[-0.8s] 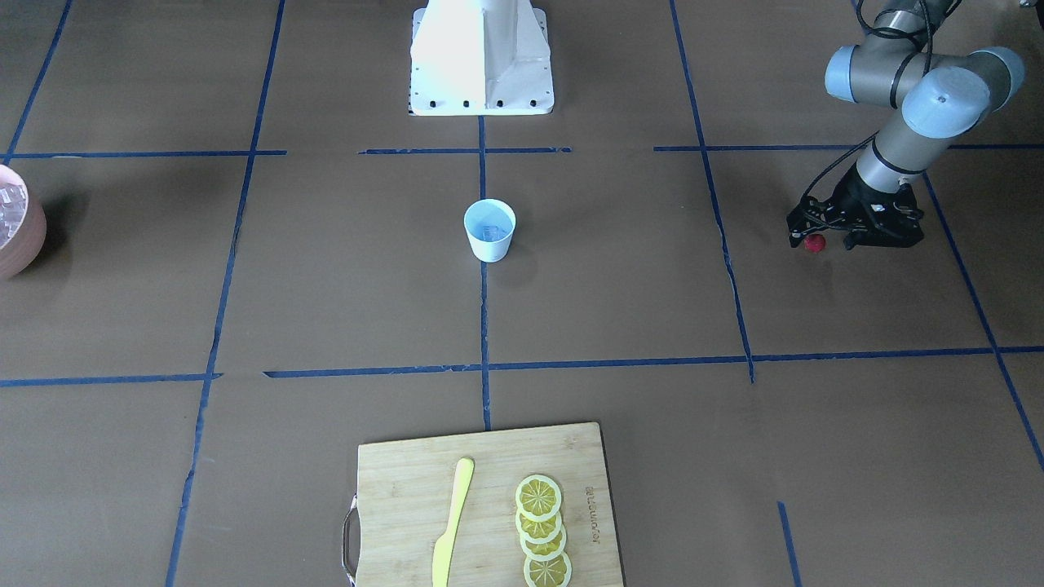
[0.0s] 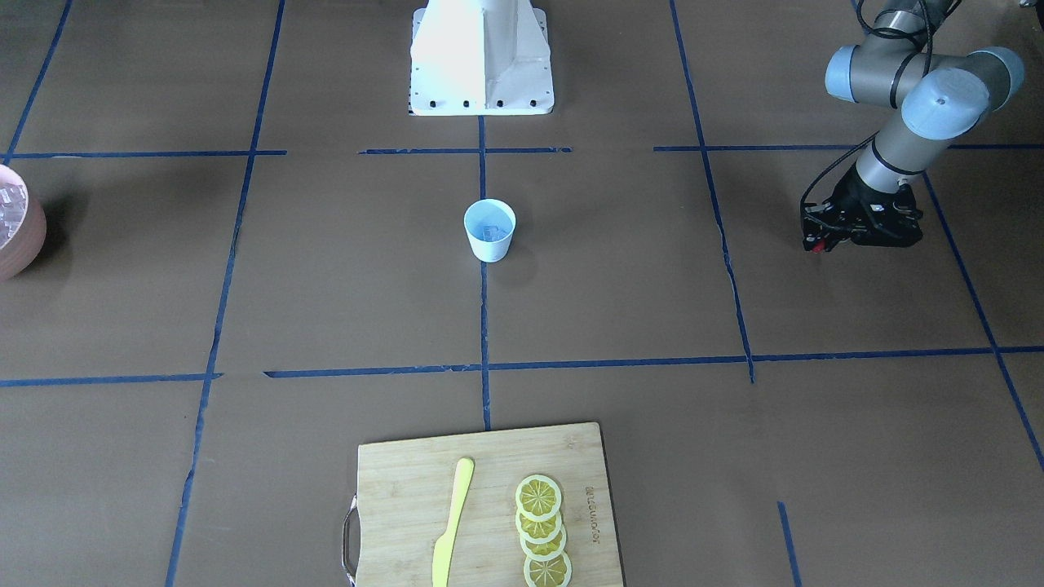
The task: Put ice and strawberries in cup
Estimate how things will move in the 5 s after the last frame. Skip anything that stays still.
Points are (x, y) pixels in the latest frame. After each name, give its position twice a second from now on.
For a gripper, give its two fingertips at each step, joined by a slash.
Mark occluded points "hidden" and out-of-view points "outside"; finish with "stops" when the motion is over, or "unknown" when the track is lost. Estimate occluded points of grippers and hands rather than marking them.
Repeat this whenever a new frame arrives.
red strawberry: (817, 245) (791, 225) (764, 205) (665, 202) (547, 205) (488, 209) (477, 217) (481, 224) (485, 232) stops
black robot gripper: (809, 248)/(829, 249) (781, 229)/(802, 230) (753, 210)/(776, 210) (654, 205)/(676, 208) (537, 205)/(555, 211) (479, 209)/(497, 213) (489, 212)/(510, 213) (600, 197)/(641, 202) (712, 182)/(771, 191) (807, 170)/(882, 181) outside

